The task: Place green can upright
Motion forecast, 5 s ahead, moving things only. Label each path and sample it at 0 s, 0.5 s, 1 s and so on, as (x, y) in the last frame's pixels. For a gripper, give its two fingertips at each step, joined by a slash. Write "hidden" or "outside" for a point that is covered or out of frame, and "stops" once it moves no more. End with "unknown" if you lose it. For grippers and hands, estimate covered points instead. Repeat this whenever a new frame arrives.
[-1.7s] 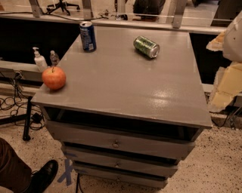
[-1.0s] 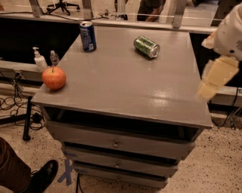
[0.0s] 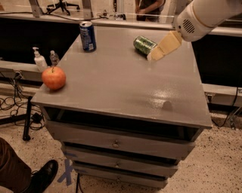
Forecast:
green can: (146, 47) (146, 47) (146, 47) (146, 47) (146, 47) (146, 47) (146, 47) (146, 47) (145, 48) (146, 47) (148, 42)
robot gripper: (150, 60)/(180, 26) (145, 57)/(175, 24) (136, 49)/(165, 21) (128, 43)/(155, 20) (123, 45)/(150, 22) (124, 48)/(149, 26) (126, 52)/(150, 31) (129, 56)/(151, 34) (129, 56)/(150, 36) (132, 52)/(147, 38) (135, 46)/(147, 34)

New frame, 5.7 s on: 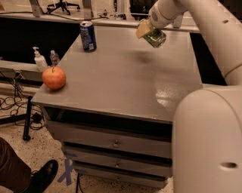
green can: (152, 34) (157, 30) (151, 34) (140, 42) (137, 44) (139, 46) (143, 48) (148, 52) (153, 57) (160, 64) (165, 70)
robot gripper: (138, 36)/(148, 25) (141, 28)/(150, 19) (136, 29)/(143, 21) (126, 35)/(132, 27) (123, 36)/(129, 28) (126, 38)/(134, 31) (131, 40)/(140, 33) (136, 44)/(146, 37) (142, 51)/(152, 43) (149, 58)/(160, 50) (155, 64)/(165, 55)

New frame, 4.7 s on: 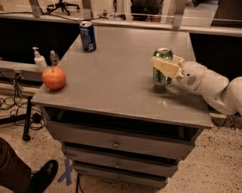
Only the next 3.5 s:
green can: (163, 67) (167, 72) (171, 75) (175, 78) (175, 80) stops
robot gripper: (152, 61)/(163, 52) (156, 66)/(167, 57) (161, 69)/(171, 60) (164, 74)/(176, 64) (168, 81)/(177, 64) (176, 86)/(184, 63) (189, 81)/(206, 60) (213, 74)/(235, 49)

